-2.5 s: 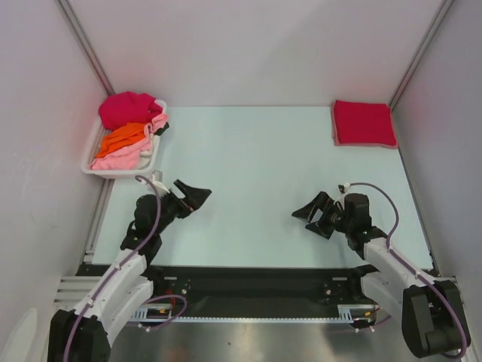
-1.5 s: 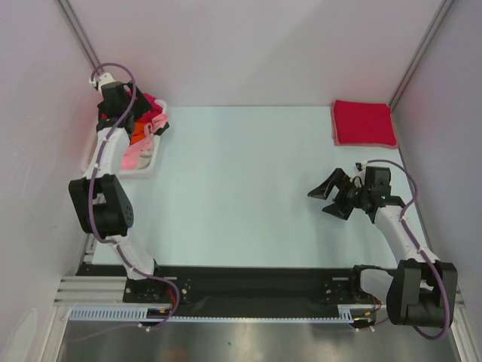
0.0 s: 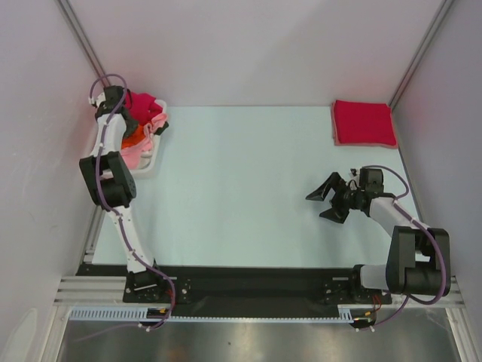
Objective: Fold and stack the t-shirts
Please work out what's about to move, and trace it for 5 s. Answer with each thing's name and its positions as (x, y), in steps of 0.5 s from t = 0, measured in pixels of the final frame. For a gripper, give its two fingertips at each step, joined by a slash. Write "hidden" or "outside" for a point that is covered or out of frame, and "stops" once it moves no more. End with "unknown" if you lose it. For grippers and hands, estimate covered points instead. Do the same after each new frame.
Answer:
orange t-shirt: (122, 139) (124, 125) (148, 129) (189, 148) (234, 195) (242, 218) (239, 218) (239, 219) (243, 213) (281, 175) (277, 183)
robot's left gripper: (130, 135)/(131, 133) (119, 109)/(119, 109) (97, 60)/(97, 60) (138, 40)/(138, 40) (225, 128)/(225, 128) (231, 173)/(231, 173) (227, 175)/(227, 175) (227, 177)/(227, 177) (224, 174)/(228, 175) (225, 150)/(240, 152) (227, 140)/(238, 144)
robot's right gripper: (307, 197)/(320, 213) (305, 193)/(317, 209) (294, 196)/(307, 209) (292, 198)/(307, 209) (296, 204)/(312, 213) (281, 226)/(298, 232) (252, 190)/(263, 191) (249, 184)/(257, 187) (260, 174)/(260, 174) (286, 134)/(286, 134) (294, 150)/(294, 150)

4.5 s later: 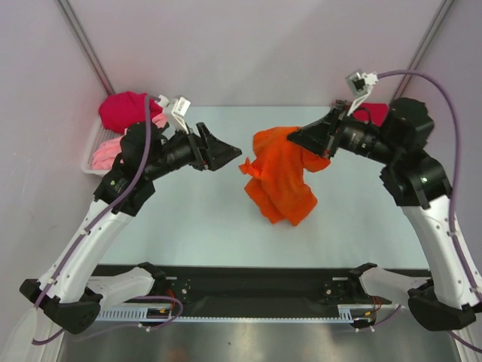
orange t-shirt: (283, 173) (277, 183) (270, 194) (264, 204) (264, 204) (264, 204) (260, 204) (246, 204) (241, 202) (239, 201) (237, 202)
robot's left gripper: (225, 147)/(240, 149) (226, 142)/(238, 145) (201, 181)/(215, 178) (220, 199)/(228, 196) (219, 198)/(227, 196) (226, 199)/(228, 199) (216, 196)/(216, 196) (183, 155)/(183, 155) (184, 153)/(184, 153) (180, 141)/(180, 141) (168, 153)/(168, 153)
robot's right gripper: (289, 134)/(289, 134) (292, 151)/(292, 151) (253, 152)/(258, 154) (284, 204)/(301, 206) (283, 234)/(300, 237) (279, 232)/(296, 235) (287, 230)/(290, 230) (294, 213)/(308, 213) (286, 230)/(303, 228) (297, 234)/(297, 234) (310, 213)/(310, 213)

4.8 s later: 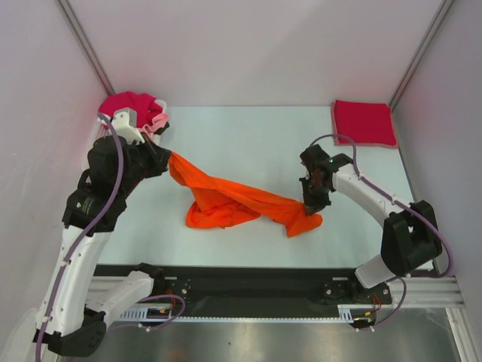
orange t-shirt: (236, 201) (238, 206) (237, 207) (236, 207) (236, 207) (236, 207) (230, 186) (202, 173) (183, 197) (242, 203) (274, 189)
robot's left gripper: (169, 151)/(169, 151) (165, 154)/(165, 154) (185, 153)/(185, 153) (189, 158)/(189, 158) (190, 159)/(190, 159) (189, 159)/(189, 159) (165, 113)/(165, 113) (53, 85)/(53, 85) (47, 59)/(47, 59) (220, 97)/(220, 97) (239, 89)/(239, 89)
robot's right gripper: (308, 214)/(308, 214) (304, 231)/(304, 231) (298, 194)/(310, 195) (305, 228)/(312, 229) (304, 230)/(311, 232) (305, 231)/(305, 231) (320, 184)/(320, 184) (359, 166)/(359, 166) (349, 169)/(349, 169) (345, 185)/(345, 185) (355, 175)/(355, 175)

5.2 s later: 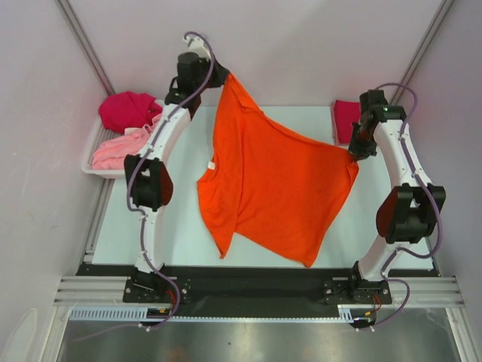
orange t-shirt: (273, 179) (256, 106) (223, 170) (251, 183) (274, 192) (279, 187) (279, 187) (279, 187) (279, 187) (273, 186) (271, 186)
robot's left gripper: (228, 70)/(228, 70) (106, 13)/(106, 13) (89, 29)/(89, 29) (218, 88)/(218, 88) (235, 108)/(235, 108) (227, 103)/(240, 100) (200, 119)/(210, 118) (197, 175)/(206, 174) (201, 183)/(205, 183) (189, 172)/(189, 172) (174, 170)/(183, 169)
robot's right gripper: (354, 160)/(354, 160) (384, 141)/(384, 141) (385, 149)/(385, 149) (365, 183)/(365, 183) (369, 178)/(369, 178) (366, 168)/(385, 171) (342, 177)/(364, 182) (319, 204)/(339, 211) (313, 214)/(331, 222) (302, 222)/(319, 227) (295, 231)/(312, 234)

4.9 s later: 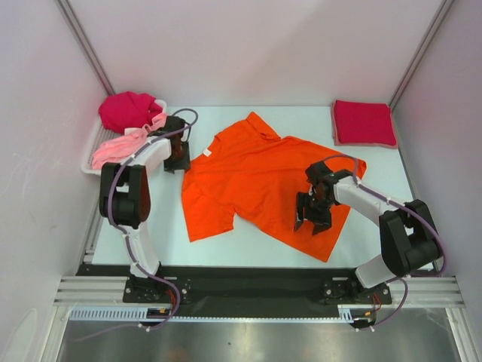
robot's left gripper: (175, 172)/(185, 171) (183, 187)/(193, 185) (177, 226)/(188, 219) (183, 233)/(190, 227) (186, 232)/(192, 226) (189, 229)/(189, 229) (181, 234)/(181, 234) (175, 235)/(175, 235) (167, 214)/(172, 208) (181, 185)/(196, 179) (168, 188)/(181, 183)
robot's right gripper: (295, 230)/(312, 233) (298, 241)/(316, 245) (310, 246)/(330, 256) (317, 244)/(335, 258) (319, 243)/(338, 256) (319, 239)/(338, 251) (313, 244)/(332, 254) (308, 246)/(321, 251) (311, 246)/(320, 249) stops

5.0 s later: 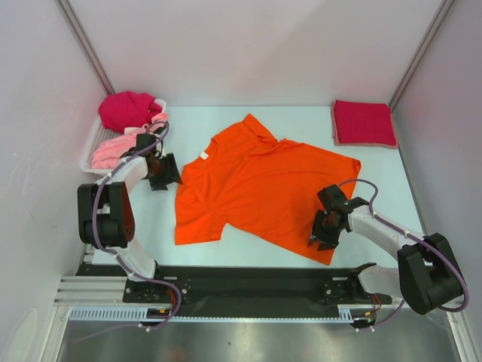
robot's left gripper: (168, 188)/(181, 183) (175, 194)/(183, 190) (174, 192)/(174, 192) (164, 196)/(168, 195) (169, 165)/(180, 160) (226, 130)/(234, 126) (240, 134)/(247, 128) (242, 135)/(249, 129) (223, 129)/(232, 125) (202, 150)/(211, 146) (203, 154)/(212, 149)
robot's right gripper: (309, 244)/(318, 248) (307, 243)/(315, 246) (308, 244)/(315, 247) (306, 244)/(314, 248) (323, 189)/(338, 199) (342, 159)/(354, 168) (344, 160)/(355, 167) (359, 166)/(363, 168) (353, 153)/(366, 159) (271, 126)/(281, 131) (253, 142)/(254, 142)

